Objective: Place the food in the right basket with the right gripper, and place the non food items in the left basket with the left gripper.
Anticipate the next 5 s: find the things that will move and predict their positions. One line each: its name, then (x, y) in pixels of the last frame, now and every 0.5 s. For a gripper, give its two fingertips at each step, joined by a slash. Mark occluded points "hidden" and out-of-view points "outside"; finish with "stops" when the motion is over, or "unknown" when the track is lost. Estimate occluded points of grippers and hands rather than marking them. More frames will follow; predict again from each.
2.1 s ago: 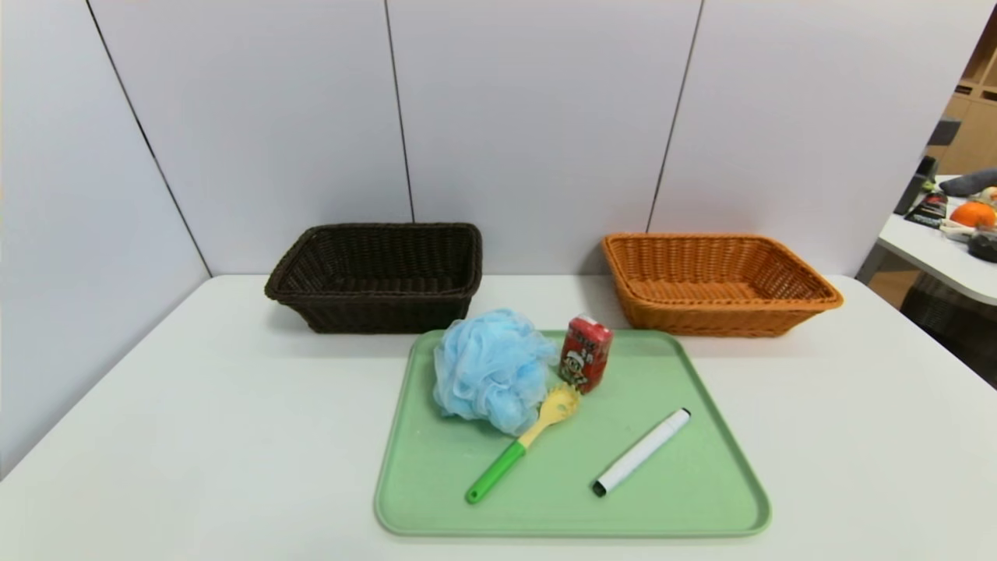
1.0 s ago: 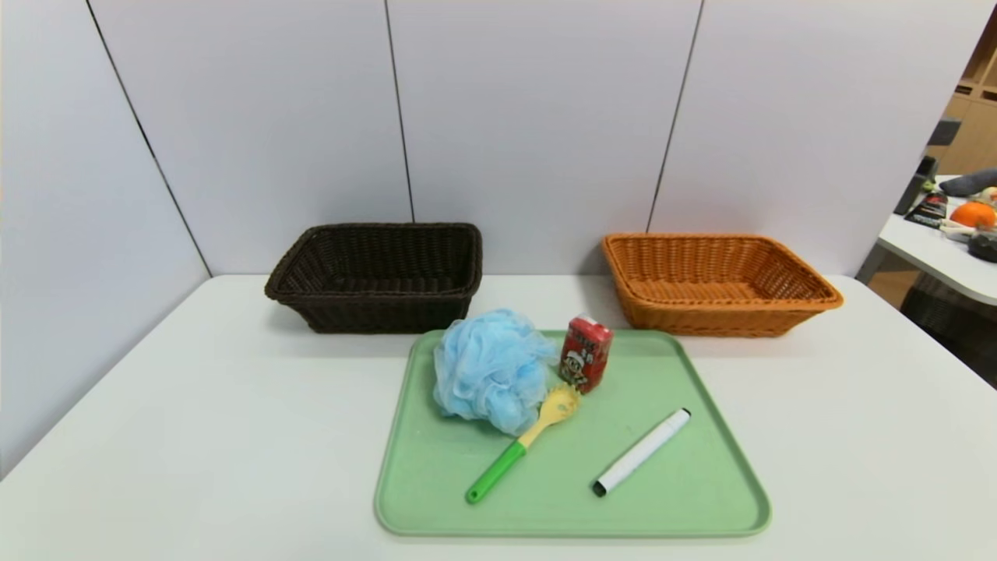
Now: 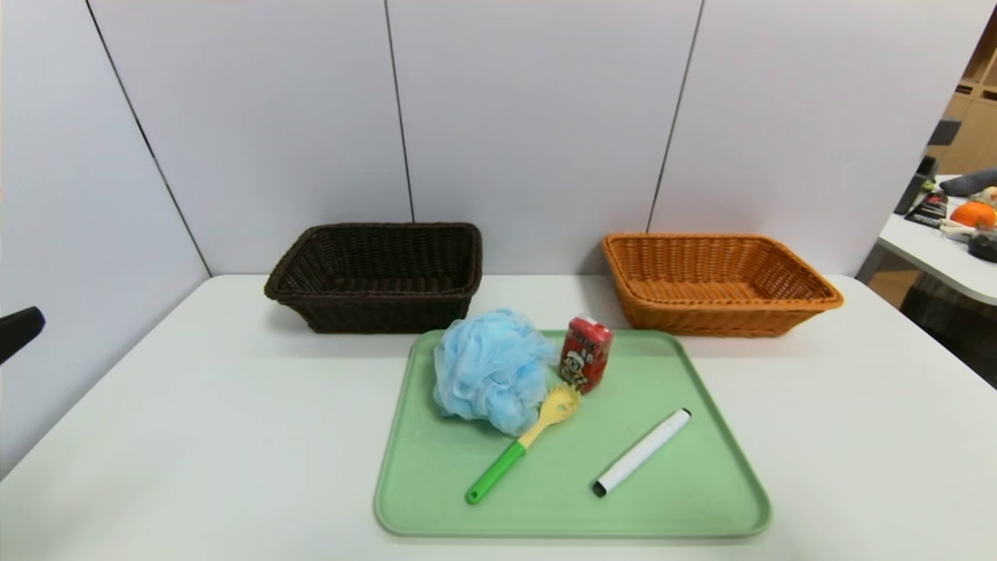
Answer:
red drink carton: (586, 354) (586, 354) (586, 354) (586, 354) (586, 354) (586, 354) (586, 354) (586, 354) (588, 353) (590, 343) (610, 284)
robot's left gripper: outside/(36, 313) (9, 347)/(110, 363) (92, 362)/(181, 382) (143, 408)/(222, 443) (141, 417)/(219, 455) (143, 423)/(222, 460) (146, 415)/(224, 451) (147, 421)/(225, 457) (148, 427)/(226, 464) stops
robot's right gripper: outside (958, 330)/outside (799, 343)/(858, 288) (742, 426)/(793, 358) (670, 436)/(722, 369) (628, 401)/(683, 351) (606, 377)/(659, 335) (572, 362)/(623, 322) (581, 355)/(610, 331) (593, 341)/(600, 336) (586, 296)/(594, 291)

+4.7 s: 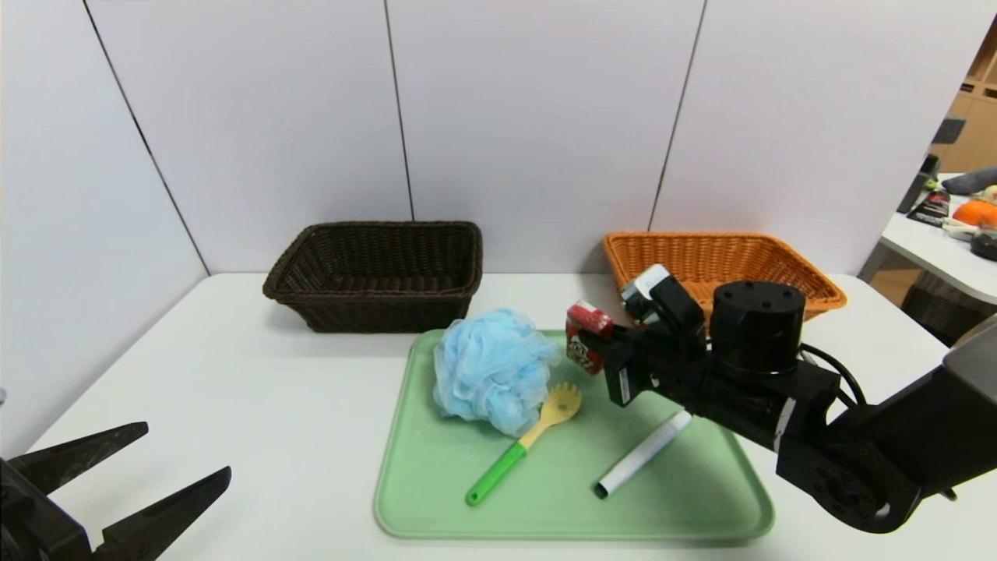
red drink carton: (590, 338) (620, 257) (651, 184) (688, 186) (705, 212) (706, 234) (697, 250) (697, 262) stops
robot's right gripper: (590, 335)/(597, 329) (591, 261)/(599, 255) (651, 180)/(659, 175) (691, 178)/(699, 173) (707, 212)/(715, 208) (710, 235)/(718, 232) (703, 247)/(710, 243) (694, 252)/(720, 239) (691, 251)/(739, 227) (712, 214)/(782, 172) (767, 292)/(837, 217)

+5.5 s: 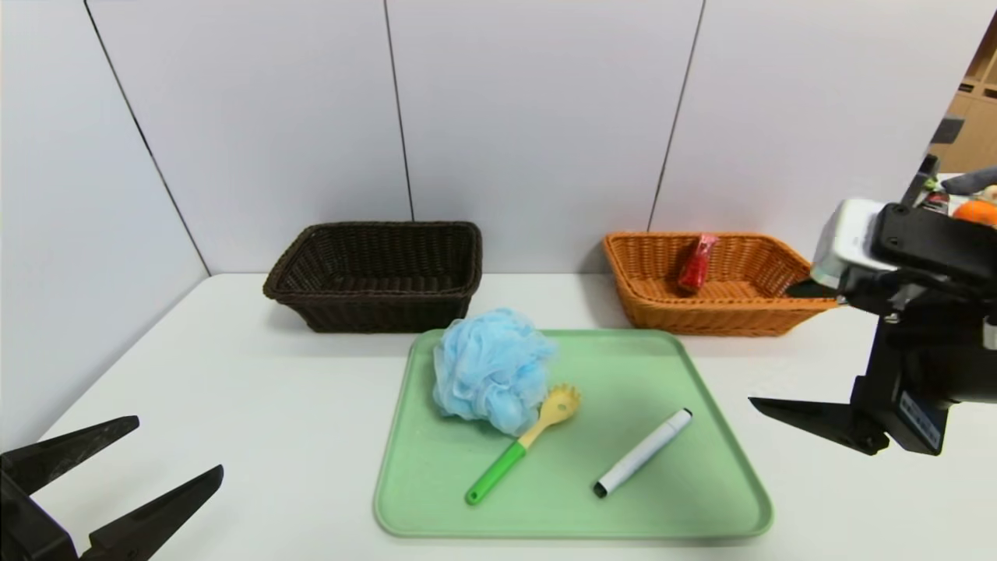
robot's left gripper: (140, 427)/(220, 469) (141, 428)/(220, 471) (138, 432)/(217, 476) (136, 432)/(215, 477) (138, 432)/(216, 477) (139, 429)/(217, 474) (144, 433)/(221, 480) (148, 442)/(224, 491) stops
robot's right gripper: (763, 399)/(796, 296) (739, 389)/(757, 284) (708, 354)/(711, 249) (707, 398)/(682, 291) (760, 461)/(706, 347) (720, 481)/(665, 381) (679, 475)/(633, 390) (677, 487)/(630, 404) (675, 492)/(628, 410) (662, 474)/(634, 426) (654, 448)/(650, 441)

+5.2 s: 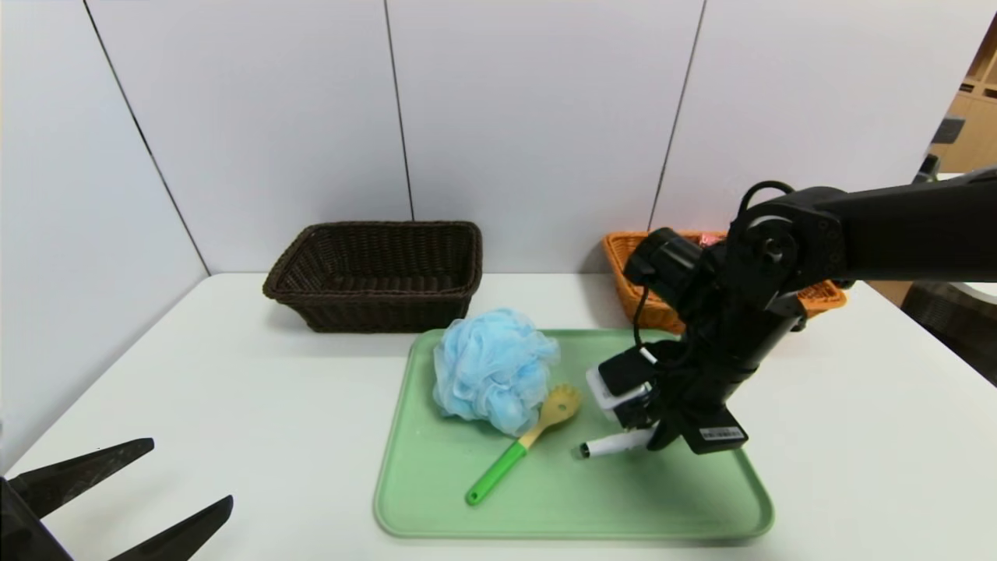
white marker pen: (631, 439) (610, 324) (531, 184) (470, 150) (450, 172) (433, 202) (433, 224) (433, 242) (424, 266) (418, 282) (418, 282)
robot's right gripper: (653, 437)/(649, 430) (622, 317)/(620, 309) (544, 184)/(546, 176) (475, 172)/(480, 166) (450, 179)/(457, 176) (432, 216)/(438, 212) (434, 230)/(439, 226) (443, 238)/(449, 234) (427, 249)/(463, 226) (429, 220)/(483, 186) (482, 242)/(541, 182)

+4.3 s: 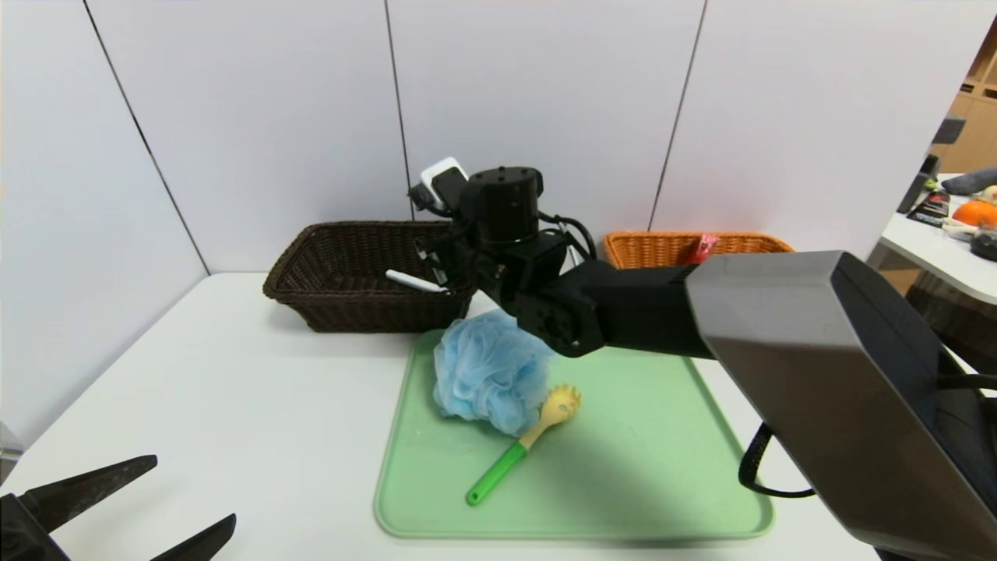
robot's left gripper: (158, 466)/(233, 517) (158, 466)/(232, 517) (156, 464)/(231, 516) (155, 461)/(230, 512) (154, 463)/(230, 513) (156, 455)/(231, 506) (239, 395)/(304, 461) (367, 335)/(426, 388) (424, 317)/(482, 351) (439, 337)/(501, 374) (468, 352)/(534, 392)
robot's right gripper: (423, 235)/(472, 206) (454, 225)/(513, 175) (587, 283)/(650, 213) (716, 301)/(799, 250) (772, 357)/(864, 318) (802, 384)/(900, 349) (799, 401)/(894, 364) (793, 408)/(885, 369) (785, 413)/(875, 373) (775, 419)/(862, 376) (774, 420)/(860, 378)

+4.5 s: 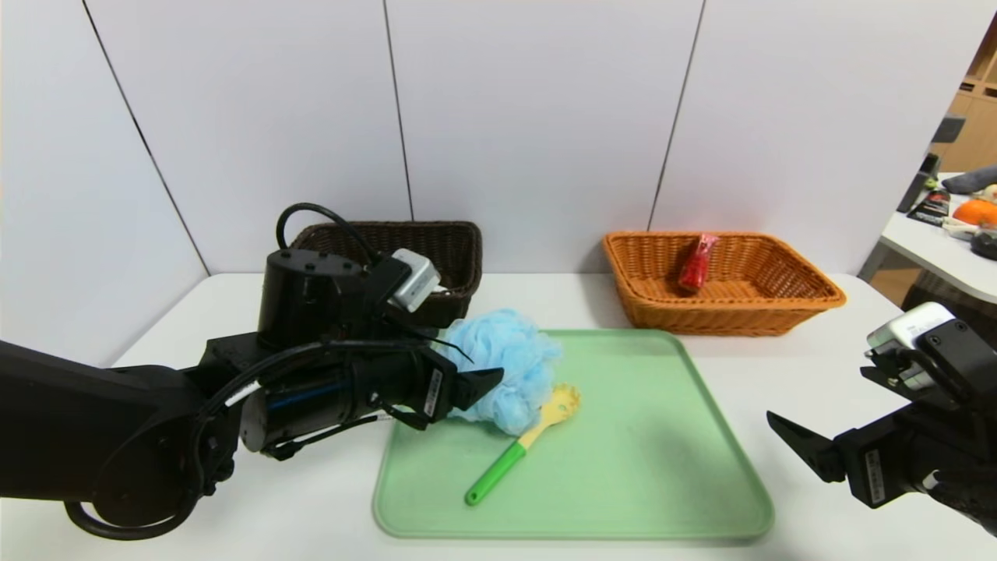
blue bath pouf: (497, 371) (498, 367) (498, 362) (498, 361) (506, 358) (522, 356) (530, 243) (420, 136) (409, 173) (405, 220) (402, 261)
robot's left gripper: (441, 339)/(503, 376) (468, 353)/(534, 393) (469, 348)/(530, 385) (475, 356)/(516, 381) (493, 364)/(495, 365) (511, 366)/(513, 368) (500, 249)/(502, 250) (392, 144)/(394, 144) (371, 187)/(373, 188) (375, 225)/(379, 226) (359, 224)/(398, 238)
robot's right gripper: (774, 419)/(861, 377) (774, 420)/(860, 378) (771, 421)/(856, 379) (772, 426)/(857, 383) (771, 427)/(856, 383) (769, 433)/(852, 389) (769, 441)/(852, 396) stops

